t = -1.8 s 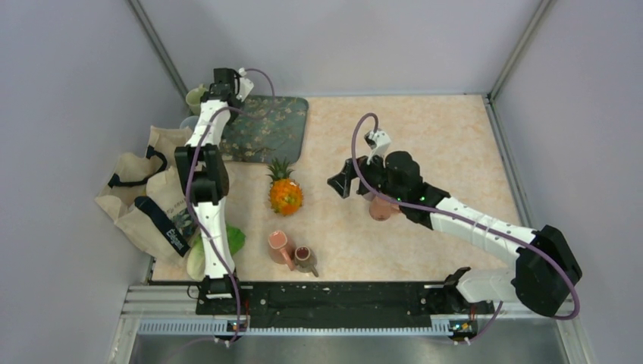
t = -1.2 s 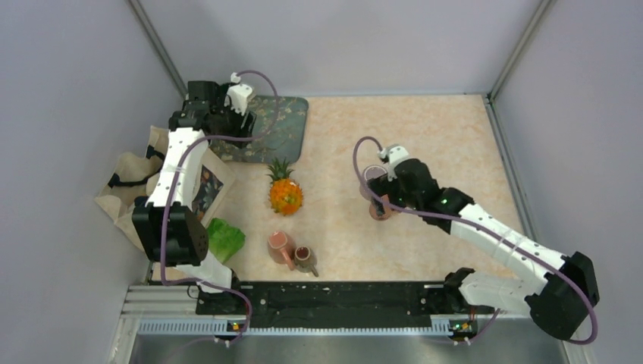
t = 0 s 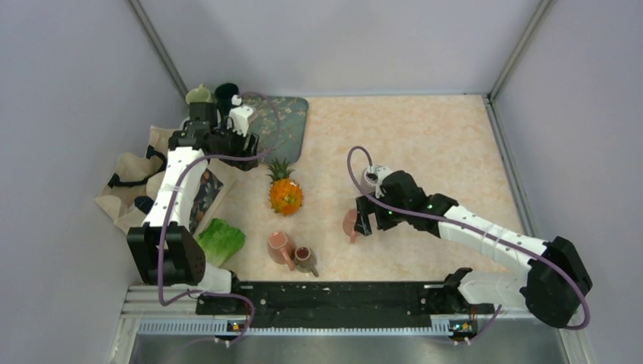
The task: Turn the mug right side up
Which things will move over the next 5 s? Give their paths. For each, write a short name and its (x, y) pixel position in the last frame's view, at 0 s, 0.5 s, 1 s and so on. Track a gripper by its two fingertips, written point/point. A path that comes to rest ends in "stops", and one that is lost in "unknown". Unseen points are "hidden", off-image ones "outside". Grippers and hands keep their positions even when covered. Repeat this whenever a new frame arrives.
terracotta mug: (354, 223) hidden hidden hidden (361, 206) (352, 139) (341, 135) (312, 128) (246, 131) (232, 138) (230, 141)
robot's left gripper: (242, 156)/(258, 164) (244, 156)/(259, 164) (244, 156)/(259, 164) (244, 156)/(259, 164) (259, 152)/(271, 159) (318, 141)/(323, 147) (335, 141)/(336, 141) (322, 125)/(323, 126) (254, 128)/(255, 129) (237, 144)/(238, 144) (232, 138)/(243, 145)
robot's right gripper: (355, 229)/(377, 219) (344, 231)/(372, 223) (349, 227)/(375, 220) (358, 235)/(373, 230) (364, 216)/(366, 216) (349, 154)/(351, 153) (336, 150)/(338, 150) (316, 161)/(336, 158) (323, 179)/(346, 173) (331, 183)/(356, 174) (345, 185)/(371, 174)

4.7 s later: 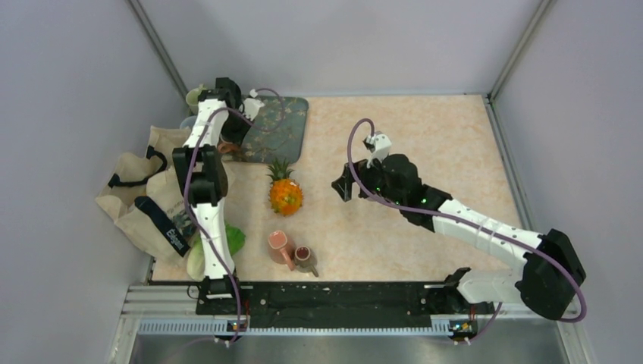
lilac mug with black handle: (375, 182) (375, 182) (375, 182) (374, 180) (371, 172) (358, 146) (342, 128) (325, 128) (291, 129) (263, 134) (265, 136)
robot's left gripper: (238, 146)/(240, 147) (232, 132)/(246, 141) (239, 128)/(255, 137) (247, 142)/(262, 149) (254, 145)/(267, 148) (297, 138)/(307, 143) (325, 138)/(330, 140) (331, 137)/(331, 137) (286, 126)/(287, 127) (270, 137)/(270, 137) (268, 139)/(271, 141)
robot's right gripper: (333, 183)/(358, 173) (366, 180)/(394, 172) (382, 194)/(406, 190) (376, 200)/(396, 193) (380, 194)/(382, 193) (353, 150)/(354, 149) (334, 154)/(335, 154) (318, 153)/(319, 153) (314, 174)/(330, 172) (327, 182)/(348, 175) (335, 188)/(357, 181)

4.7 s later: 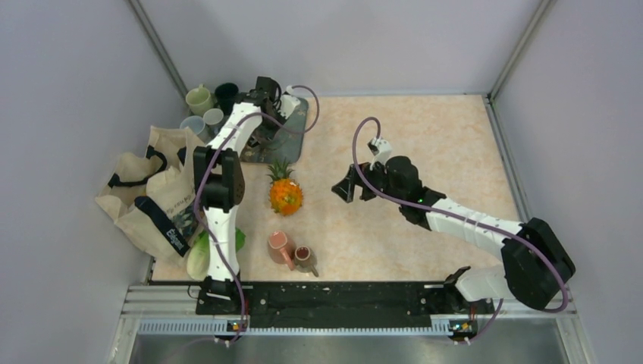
lilac mug with black handle: (264, 136) (265, 137) (265, 137) hidden hidden hidden hidden (255, 99) (255, 99) (255, 99) hidden
small dark brown mug: (305, 259) (305, 259) (305, 259) (305, 259) (305, 259) (305, 259) hidden hidden (310, 243) (345, 159) (336, 146)
robot's left gripper: (270, 139)/(271, 140) (266, 131)/(273, 137) (282, 128)/(282, 128) (268, 151)/(268, 151) (251, 124)/(251, 124) (267, 123)/(267, 124) (251, 134)/(273, 148) (234, 150)/(259, 162) (242, 150)/(264, 161) (293, 140)/(305, 153) (325, 148)/(329, 153)
robot's right gripper: (332, 188)/(354, 181) (336, 188)/(358, 181) (342, 187)/(365, 180) (344, 188)/(368, 181) (345, 190)/(369, 182) (334, 218)/(356, 201) (312, 276)/(326, 248) (309, 271)/(317, 259) (320, 254)/(321, 253) (338, 174)/(339, 173) (324, 160)/(325, 160)

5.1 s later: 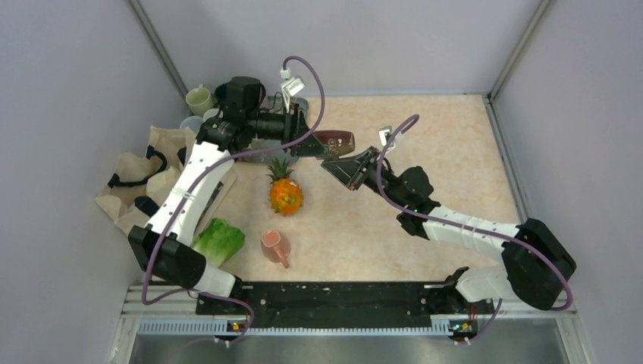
small dark brown mug: (335, 144) (335, 136) (304, 130) (259, 128) (256, 131) (256, 131) (256, 131) hidden hidden hidden (247, 112)
robot's left gripper: (325, 147)/(329, 152) (333, 143)/(333, 143) (301, 135)/(302, 136) (258, 133)/(259, 133) (260, 137)/(261, 138) (254, 123)/(265, 132) (266, 113)/(266, 113) (264, 145)/(264, 145) (252, 133)/(252, 133) (264, 141)/(264, 142) (242, 158)/(256, 164)
robot's right gripper: (323, 161)/(324, 160) (320, 152)/(320, 152) (311, 171)/(327, 167) (323, 180)/(343, 174) (326, 181)/(347, 174) (326, 181)/(347, 174) (327, 185)/(349, 177) (330, 187)/(352, 179) (331, 188)/(354, 180) (302, 221)/(324, 200) (281, 268)/(296, 242)

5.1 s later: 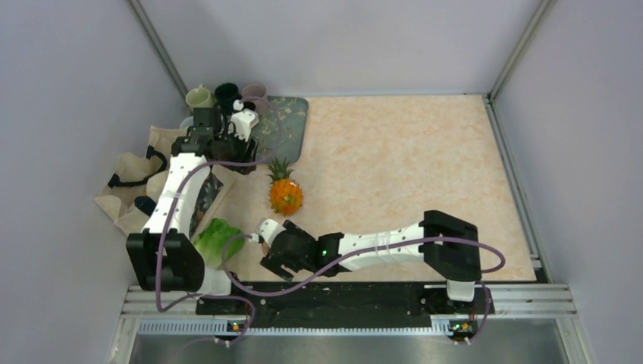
large pink mug with flower: (275, 246) (277, 242) (319, 174) (331, 150) (335, 140) (291, 136) (259, 136) stops
robot's left gripper: (241, 161)/(255, 167) (239, 159)/(253, 165) (257, 135)/(271, 142) (312, 145)/(321, 154) (337, 147)/(337, 147) (293, 133)/(295, 134) (261, 142)/(263, 142) (257, 136)/(265, 142) (246, 112)/(265, 121) (234, 184)/(258, 189) (228, 187)/(253, 186)
robot's right gripper: (279, 266)/(293, 242) (291, 247)/(293, 244) (321, 201)/(324, 199) (336, 157)/(337, 157) (331, 156)/(332, 156) (321, 170)/(339, 168) (335, 177)/(357, 172) (338, 181)/(361, 175) (361, 175)/(389, 170) (416, 179)/(446, 185) (428, 179)/(458, 185)

